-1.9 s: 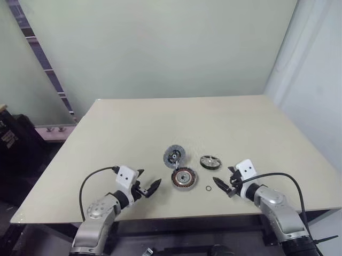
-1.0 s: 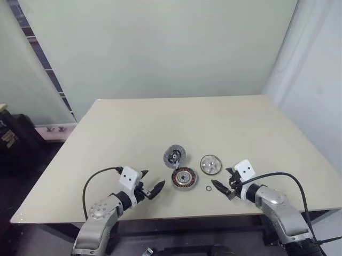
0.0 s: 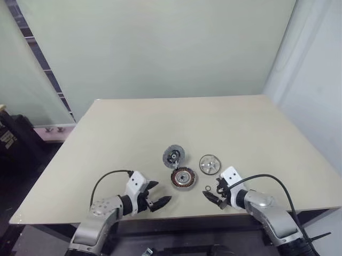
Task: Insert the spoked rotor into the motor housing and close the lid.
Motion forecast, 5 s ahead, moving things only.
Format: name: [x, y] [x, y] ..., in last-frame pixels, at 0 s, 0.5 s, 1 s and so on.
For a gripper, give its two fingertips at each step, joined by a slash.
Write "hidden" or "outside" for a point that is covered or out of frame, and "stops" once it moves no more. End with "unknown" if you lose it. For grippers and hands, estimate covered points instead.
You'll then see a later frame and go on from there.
small black ring washer: [208, 188] [208, 186] [207, 183] [201, 177] [186, 176] [182, 177] stops
left gripper: [159, 182]/[172, 196] [159, 185]/[172, 199] [159, 188]/[172, 202] [159, 188]/[172, 202] [157, 184]/[171, 198] [156, 185]/[170, 198] [155, 186]/[169, 199] stops
right gripper: [203, 191]/[216, 179] [203, 189]/[213, 179] [203, 186]/[209, 180] [198, 179]/[202, 175] [185, 178]/[188, 174] [181, 178]/[184, 174] [180, 179]/[182, 175] [179, 179]/[182, 175] [178, 178]/[181, 175] [175, 181]/[183, 171] [172, 183]/[184, 168]

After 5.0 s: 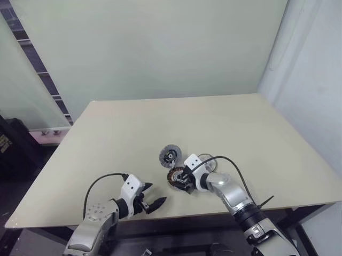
silver spoked rotor: [207, 164] [207, 164] [207, 164] [207, 164] [206, 164] [205, 164] [206, 164] [200, 164] [191, 164] [183, 164] [178, 171]
right gripper: [172, 183]/[184, 168] [177, 175]/[180, 172] [181, 178]/[183, 174] [182, 175]/[184, 172] [197, 157]/[203, 153] [208, 156]/[216, 153] [203, 162]/[209, 164] [197, 163]/[201, 166] [192, 163]/[195, 165] [187, 163]/[189, 165] [182, 169]/[183, 171]

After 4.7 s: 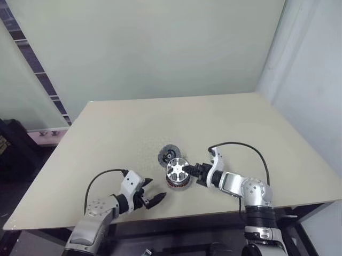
silver spoked rotor: [178, 170] [178, 172] [177, 174] [177, 175] stops
right gripper: [182, 169]/[184, 170] [181, 170]/[183, 171] [181, 171]/[183, 173] [180, 170]/[182, 172] [181, 166]/[183, 165] [180, 178]/[182, 164] [181, 183]/[184, 170] [183, 180]/[189, 168] [187, 189]/[188, 175] [190, 198]/[187, 182] [187, 190]/[185, 182]

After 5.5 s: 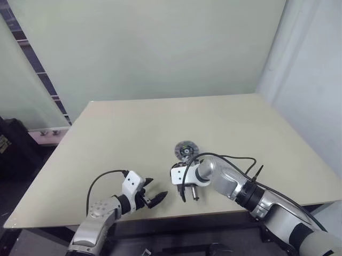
silver spoked rotor: [182, 173] [184, 178] [180, 185] [177, 184] stops
motor housing with copper coils: [183, 175] [184, 180] [181, 187] [177, 186] stops
round grey motor lid: [186, 151] [191, 156] [196, 166] [197, 170] [195, 172] [196, 173] [195, 173] [187, 173] [176, 178] stops
left gripper: [153, 179]/[168, 191] [154, 178]/[168, 190] [148, 176]/[163, 188] [135, 177]/[151, 187] [137, 175]/[153, 185] [141, 173]/[157, 184] [143, 171]/[159, 183] [144, 170]/[159, 182] [143, 172]/[158, 183] [143, 174]/[157, 185] [147, 176]/[155, 184]
right gripper: [184, 183]/[184, 179] [184, 187]/[184, 182] [178, 191]/[179, 186] [174, 189]/[176, 184] [170, 187]/[173, 177] [174, 171]/[173, 159] [201, 151]/[201, 142] [192, 176]/[193, 165] [176, 183]/[180, 171] [170, 185]/[180, 171] [171, 185]/[182, 169]

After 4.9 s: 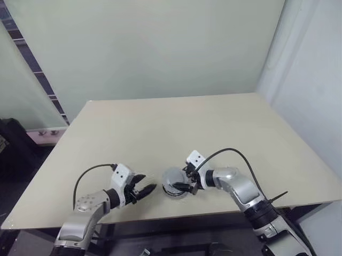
left gripper: [146, 175]/[157, 185] [150, 180]/[151, 181] [149, 179]/[150, 181] [149, 179]/[150, 180] [150, 179]/[151, 181] [151, 180]/[152, 181] [152, 180]/[152, 181] [155, 180]/[155, 181] [163, 181]/[164, 183] [167, 182]/[168, 183] [168, 182]/[168, 183]
right gripper: [172, 185]/[183, 169] [166, 186]/[177, 170] [167, 186]/[177, 171] [168, 186]/[177, 172] [169, 188]/[176, 174] [169, 189]/[175, 175] [167, 188]/[174, 175] [167, 188]/[174, 175] [168, 189]/[173, 176] [170, 188]/[175, 175] [175, 180]/[184, 169]

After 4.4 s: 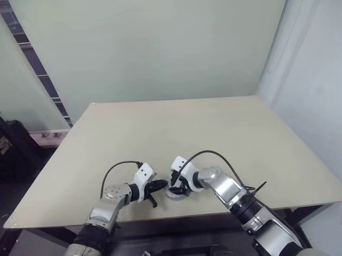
motor housing with copper coils: [177, 188] [177, 188] [177, 188] [177, 188] [177, 188] [177, 188] [176, 187] [174, 186] [172, 187] [170, 183] [170, 176]
round grey motor lid: [177, 185] [177, 185] [177, 185] [177, 185] [177, 185] [177, 185] [175, 183] [173, 182] [171, 183] [169, 179] [169, 172]
left gripper: [167, 182]/[168, 183] [167, 182]/[168, 183] [168, 182]/[168, 183] [168, 182]/[168, 183] [168, 182]/[168, 183] [168, 182]/[168, 183] [166, 182]/[166, 183] [164, 181]/[164, 183] [150, 172]/[159, 175] [143, 164]/[151, 167] [147, 162]/[149, 163]
right gripper: [169, 189]/[174, 176] [174, 181]/[182, 170] [179, 173]/[191, 165] [185, 168]/[199, 166] [183, 172]/[195, 176] [180, 176]/[190, 186] [180, 179]/[186, 187] [181, 179]/[184, 184] [179, 180]/[182, 185] [178, 178]/[181, 183] [178, 172]/[181, 177]

